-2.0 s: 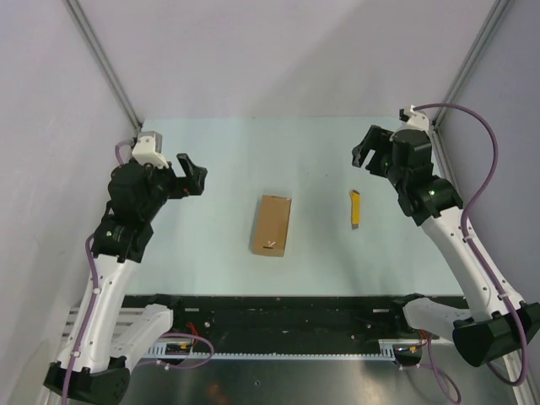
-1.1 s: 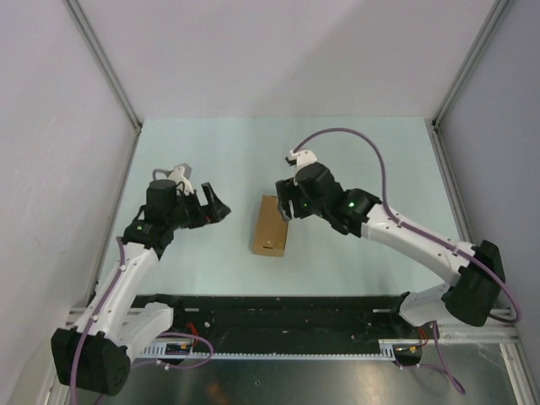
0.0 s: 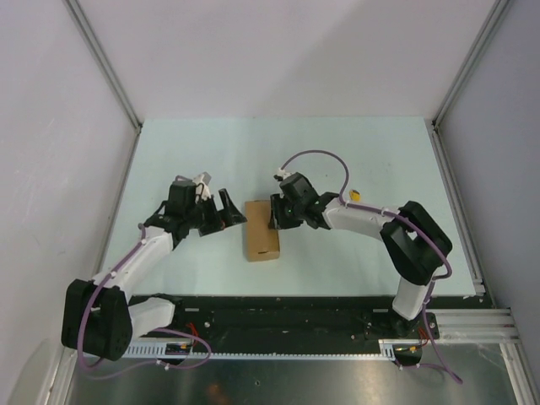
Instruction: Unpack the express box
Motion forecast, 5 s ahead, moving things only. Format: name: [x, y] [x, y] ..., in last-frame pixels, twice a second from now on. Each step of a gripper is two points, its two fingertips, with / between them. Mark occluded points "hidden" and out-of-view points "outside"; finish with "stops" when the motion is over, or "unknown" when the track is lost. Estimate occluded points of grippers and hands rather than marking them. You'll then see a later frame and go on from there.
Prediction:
yellow utility knife: [354, 208] [354, 208] [354, 208] [354, 208] [350, 206] [331, 165] [319, 155] [309, 155] [311, 156] [308, 160] [295, 160]
robot's left gripper: [224, 227]/[245, 219] [216, 219]/[238, 212] [216, 212]/[239, 207] [218, 212]/[241, 207] [224, 207]/[245, 204] [251, 192]/[268, 195] [288, 170]/[297, 184] [317, 173]/[321, 188] [319, 178]/[320, 182] [314, 180]/[316, 184] [295, 177]/[298, 181]
robot's right gripper: [270, 227]/[277, 225] [279, 208]/[300, 207] [345, 196]/[358, 198] [351, 207]/[361, 208] [349, 206]/[353, 207] [330, 160]/[334, 161] [316, 148]/[319, 148] [308, 156]/[309, 155] [310, 157]/[311, 155] [307, 165]/[320, 158] [313, 166]/[333, 162]

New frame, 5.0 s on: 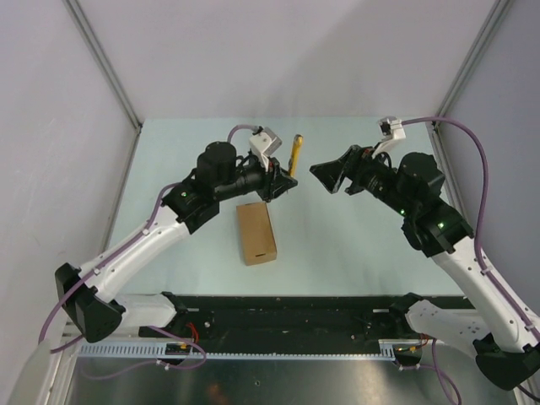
yellow utility knife: [294, 160] [291, 164] [292, 166] [288, 165] [291, 161] [307, 155] [310, 157] [306, 161] [304, 163] [293, 167] [291, 191]
robot's left gripper: [293, 177]/[297, 181] [288, 180]/[292, 184] [287, 181]/[292, 186] [285, 180]/[290, 184] [280, 171]/[300, 192] [263, 156]/[283, 173] [285, 163]/[291, 177] [295, 176]/[296, 179] [294, 180]/[294, 180] [279, 184]/[279, 184] [275, 206]/[275, 206]
robot's right gripper: [312, 167]/[332, 163] [288, 173]/[307, 167] [283, 166]/[296, 163] [285, 161]/[286, 161] [288, 159]/[289, 159] [308, 146]/[309, 146] [302, 154]/[303, 153] [299, 157]/[299, 156] [297, 159]/[299, 157] [300, 172]/[317, 159] [300, 199]/[311, 178]

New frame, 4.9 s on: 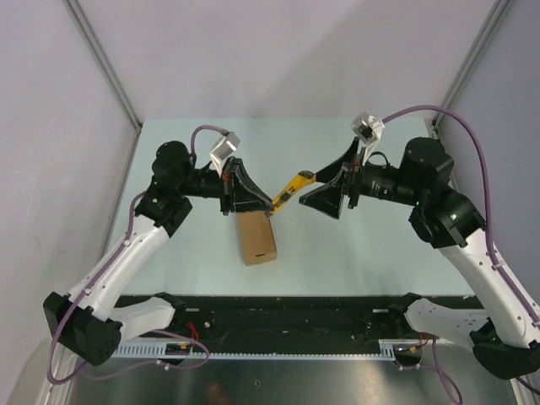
yellow utility knife: [291, 191] [291, 198] [290, 199] [290, 199] [290, 200] [291, 201] [298, 201] [310, 200] [310, 193] [293, 203] [287, 206]
robot's left gripper: [275, 205]/[275, 205] [275, 213]/[275, 213] [275, 215]/[275, 215] [275, 213]/[275, 213] [275, 214]/[275, 214] [275, 215]/[275, 215] [275, 197]/[274, 217] [232, 196]/[250, 193] [232, 225]/[251, 215] [235, 238]/[253, 227] [230, 222]/[251, 215]
robot's right gripper: [300, 197]/[312, 176] [289, 206]/[298, 187] [279, 211]/[287, 194] [280, 214]/[285, 199] [282, 210]/[286, 202] [282, 206]/[283, 204] [282, 202]/[284, 200] [299, 197]/[302, 196] [299, 191]/[302, 190] [282, 201]/[285, 200] [276, 203]/[279, 202]

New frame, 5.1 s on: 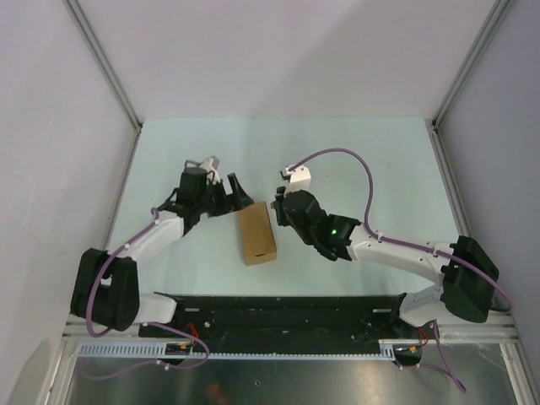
robot's left gripper: [231, 207]/[252, 201] [236, 196]/[257, 195] [240, 199]/[260, 202] [240, 201]/[259, 204] [243, 202]/[260, 204] [244, 202]/[260, 204] stops
robot's right gripper: [276, 202]/[279, 202] [275, 206]/[278, 205] [271, 204]/[274, 203] [271, 204]/[274, 203] [270, 203]/[273, 203] [271, 203]/[274, 202] [270, 203]/[273, 202] [270, 204]/[273, 203] [271, 211]/[274, 210] [272, 218]/[275, 217] [276, 232]/[279, 231]

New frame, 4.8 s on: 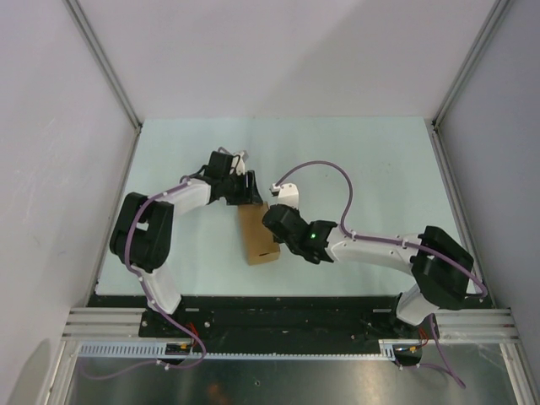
brown cardboard box: [258, 233] [258, 233] [258, 233] [258, 233] [258, 232] [256, 231] [256, 230] [256, 230] [256, 230] [273, 231] [279, 224]
yellow utility knife: hidden hidden hidden hidden hidden [272, 245] [292, 211] [281, 189] [271, 192] [282, 202] [294, 207]
robot's left gripper: [248, 204]/[261, 203] [248, 203]/[261, 202] [247, 202]/[262, 200] [233, 193]/[256, 192] [220, 227]/[236, 223] [232, 211]/[249, 209] [224, 200]/[239, 198] [257, 255]/[267, 259] [252, 267]/[265, 268] [239, 255]/[253, 252] [241, 221]/[257, 217]
robot's right gripper: [275, 226]/[278, 225] [279, 241]/[282, 241] [282, 252]/[285, 251] [287, 242]/[290, 241] [289, 234]/[292, 233] [266, 249]/[269, 248] [286, 215]/[289, 214] [277, 187]/[280, 186] [263, 194]/[265, 193] [279, 206]/[282, 205] [292, 211]/[295, 210]

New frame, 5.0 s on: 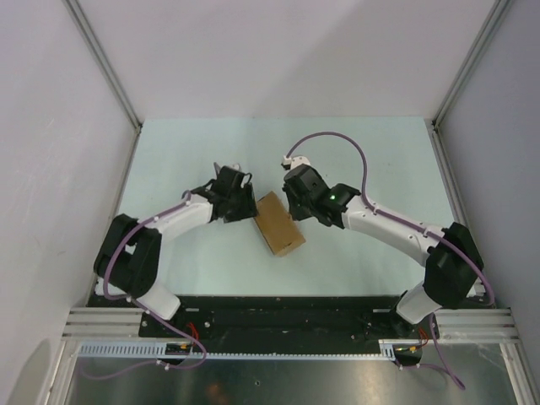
yellow utility knife: [295, 208] hidden hidden hidden hidden hidden hidden hidden hidden [283, 257] hidden
robot's left gripper: [242, 218]/[258, 215] [245, 215]/[263, 211] [255, 219]/[269, 217] [256, 219]/[269, 217] [256, 219]/[269, 217] [256, 219]/[269, 217] [256, 220]/[269, 217] [256, 221]/[271, 218] [242, 195]/[263, 192] [274, 178]/[291, 181] [294, 196]/[309, 200]
robot's right gripper: [292, 211]/[295, 210] [295, 208]/[298, 207] [281, 234]/[284, 232] [273, 231]/[275, 229] [274, 232]/[276, 230] [275, 239]/[278, 237] [280, 248]/[283, 246] [288, 249]/[291, 247] [299, 240]/[302, 239] [276, 262]/[278, 260] [294, 249]/[297, 248]

